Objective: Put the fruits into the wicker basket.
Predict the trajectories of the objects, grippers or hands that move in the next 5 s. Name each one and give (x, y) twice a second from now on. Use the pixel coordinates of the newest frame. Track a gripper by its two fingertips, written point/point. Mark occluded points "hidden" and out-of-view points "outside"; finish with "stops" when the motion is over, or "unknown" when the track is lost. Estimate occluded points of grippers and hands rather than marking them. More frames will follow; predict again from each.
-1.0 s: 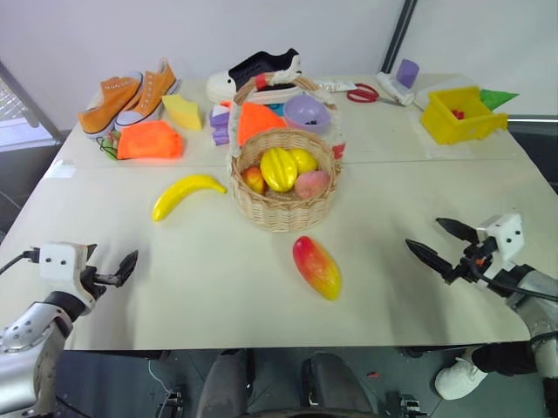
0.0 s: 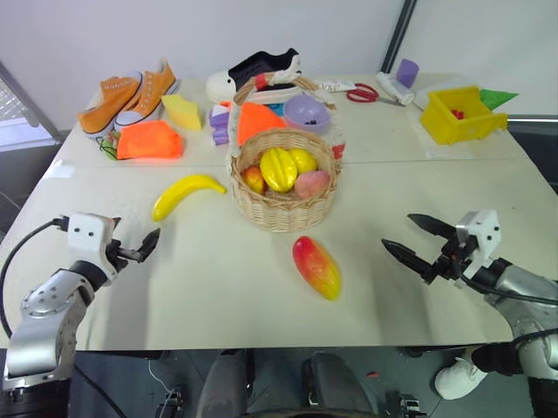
yellow banana: (184, 191) (184, 191) (182, 188) (208, 175) (264, 168) (285, 173) (302, 178) stops
red-yellow mango: (317, 267) (317, 267) (317, 267) (317, 267) (317, 267) (317, 267) (318, 266) (309, 232) (299, 198) (291, 177) (281, 182)
left gripper: (120, 218)/(160, 228) (136, 199)/(172, 209) (156, 189)/(180, 203) (183, 184)/(197, 193) (219, 175)/(235, 190) (210, 177)/(229, 198) (200, 196)/(218, 224) (200, 204)/(219, 231) (200, 213)/(219, 238) (201, 213)/(221, 239) (210, 211)/(230, 237)
right gripper: (407, 215)/(381, 239) (357, 213)/(339, 253) (332, 215)/(316, 260) (330, 216)/(314, 261) (327, 218)/(312, 262) (327, 234)/(311, 275) (323, 250)/(307, 288) (317, 218)/(298, 254) (310, 186)/(289, 220) (310, 160)/(289, 188) (318, 152)/(298, 171)

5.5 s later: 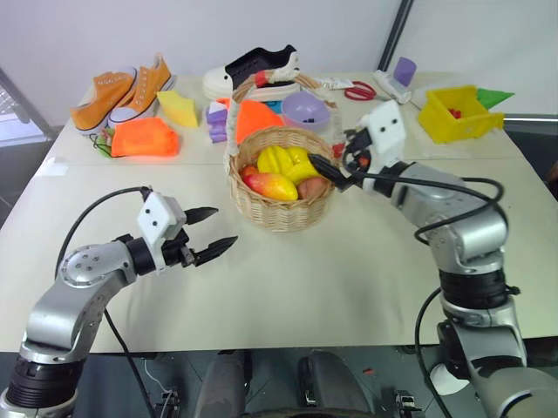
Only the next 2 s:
yellow banana: (301, 173) (341, 175) (388, 176) (427, 178) (425, 179)
red-yellow mango: (271, 186) (309, 186) (352, 185) (389, 185) (385, 187)
wicker basket: (284, 171) (321, 171) (367, 171) (405, 171) (405, 172)
yellow starfruit: (276, 165) (312, 166) (355, 166) (391, 166) (390, 168)
yellow lemon: (298, 160) (335, 163) (377, 166) (413, 168) (414, 168)
pink peach: (312, 186) (349, 189) (394, 192) (431, 194) (429, 196)
small red-yellow fruit: (251, 178) (288, 176) (331, 173) (367, 171) (364, 172)
left gripper: (219, 210)/(238, 236) (221, 210)/(240, 236) (223, 210)/(242, 237) (224, 210)/(243, 237) (201, 212)/(222, 235)
right gripper: (326, 143)/(307, 154) (368, 150)/(358, 150) (425, 149)/(415, 150) (471, 153)/(460, 153) (485, 155)/(475, 155)

